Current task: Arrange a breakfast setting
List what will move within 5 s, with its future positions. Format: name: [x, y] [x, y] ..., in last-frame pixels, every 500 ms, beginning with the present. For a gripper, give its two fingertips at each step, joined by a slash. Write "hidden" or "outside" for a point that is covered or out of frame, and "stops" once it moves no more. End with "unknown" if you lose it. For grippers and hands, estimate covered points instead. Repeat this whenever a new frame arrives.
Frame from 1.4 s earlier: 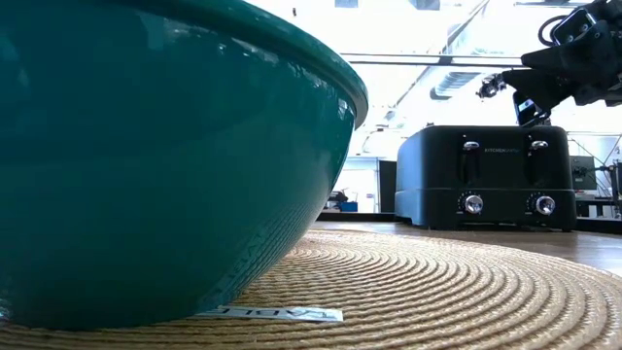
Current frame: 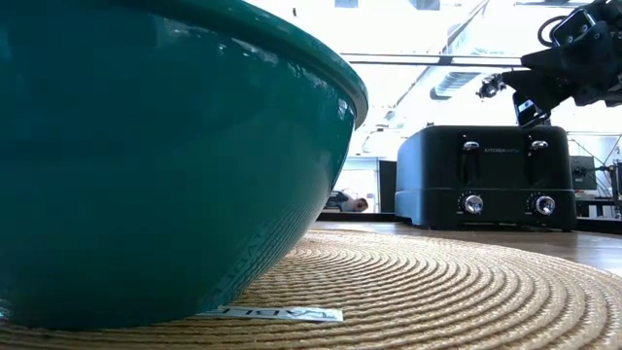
robot's left gripper: [214, 133]/[246, 117] [210, 150]/[241, 139] [201, 173]/[233, 166] [193, 174]/[225, 169] [209, 165]/[238, 152] [209, 124]/[233, 102] [206, 108]/[234, 83] [232, 127]/[265, 107] [252, 145]/[287, 133] [263, 166]/[299, 157] [274, 179]/[308, 172]

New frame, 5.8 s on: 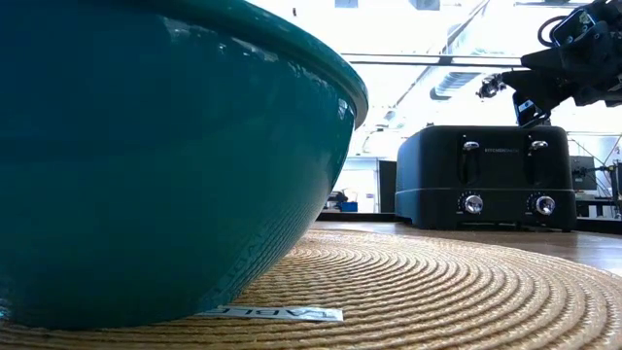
pink cereal box: hidden hidden hidden hidden [286, 159] [289, 142] [290, 94] [290, 24] [290, 2] [285, 0] [276, 0]
robot's left gripper: [267, 185]/[299, 179] [272, 181]/[292, 178] [277, 180]/[286, 179] [278, 180]/[284, 179] [281, 179]/[281, 179] [284, 161]/[284, 161] [278, 125]/[278, 125] [262, 81]/[262, 81] [241, 63]/[241, 63] [227, 40]/[227, 40] [206, 23]/[206, 23]

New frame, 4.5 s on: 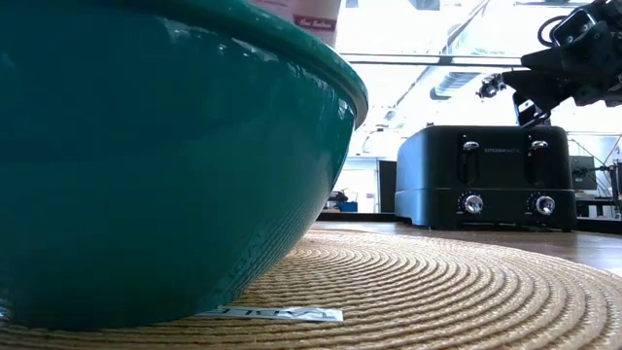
pink cereal box: [285, 0] [276, 0] [267, 0] [258, 0] [254, 0] [250, 0] [243, 0] [239, 0] [241, 0] hidden [248, 5]
robot's left gripper: [227, 40]/[227, 40] [206, 23]/[206, 23] [181, 3]/[181, 3] outside outside outside outside outside outside outside outside

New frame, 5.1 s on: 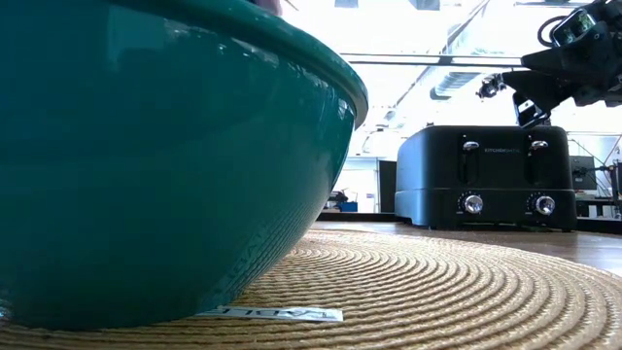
pink cereal box: [248, 5] [257, 8] [258, 5] [257, 4] [255, 3] [255, 2] [258, 2] [261, 2] [265, 5] [266, 5] [270, 8]

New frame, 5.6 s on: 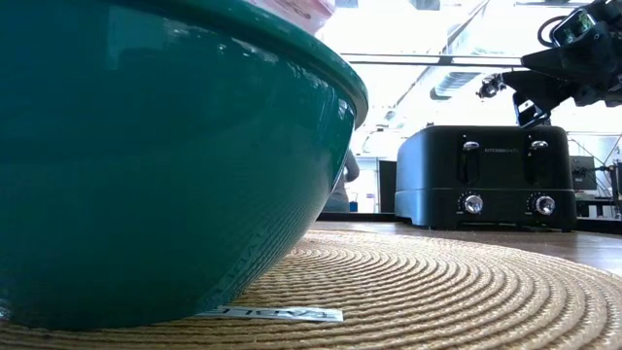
pink cereal box: [274, 12] [267, 5] [274, 9] [277, 12] [280, 14] [284, 18] [286, 19] [285, 19] [284, 19] [282, 20] [276, 21]

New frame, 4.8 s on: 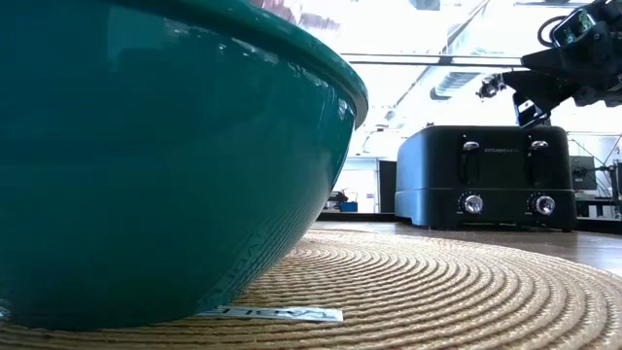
pink cereal box: [280, 21] [270, 21] [286, 24] [272, 24] [262, 24] [272, 24] [280, 24] [281, 24] [288, 24] [320, 29] [350, 34]
robot's left gripper: outside outside outside outside outside outside outside outside outside outside [292, 10]/[291, 10]

